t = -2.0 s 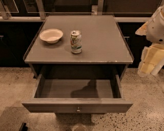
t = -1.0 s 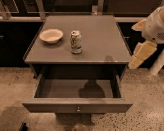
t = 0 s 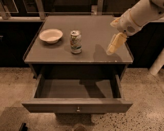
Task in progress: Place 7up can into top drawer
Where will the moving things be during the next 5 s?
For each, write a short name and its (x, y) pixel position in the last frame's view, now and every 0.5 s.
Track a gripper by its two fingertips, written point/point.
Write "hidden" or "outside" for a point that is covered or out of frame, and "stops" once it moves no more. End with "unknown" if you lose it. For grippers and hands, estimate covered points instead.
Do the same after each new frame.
7up soda can: (76, 42) (76, 42) (76, 42) (76, 42) (76, 42) (76, 42) (76, 41) (75, 41) (75, 39) (75, 39) (77, 37)
robot gripper: (109, 53)/(111, 24) (106, 55)/(110, 27) (99, 57)/(103, 32) (91, 57)/(94, 34) (85, 55)/(88, 32) (79, 52)/(81, 30) (77, 51)/(79, 29) (76, 48)/(78, 31) (75, 46)/(77, 33) (75, 46)/(77, 33) (76, 45)/(79, 30)

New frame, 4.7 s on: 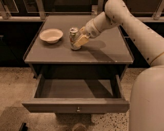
7up soda can: (75, 39) (78, 36) (80, 36) (82, 38) (84, 39) (90, 53) (94, 65) (96, 75) (96, 81) (97, 85) (98, 87)
robot gripper: (75, 46)/(77, 33) (77, 44)/(80, 29) (79, 46)/(83, 29) (79, 49)/(86, 31) (80, 52)/(88, 32) (84, 63)/(94, 47) (88, 74)/(98, 61) (90, 82)/(100, 71) (90, 88)/(100, 79) (92, 91)/(101, 82) (93, 93)/(101, 85)

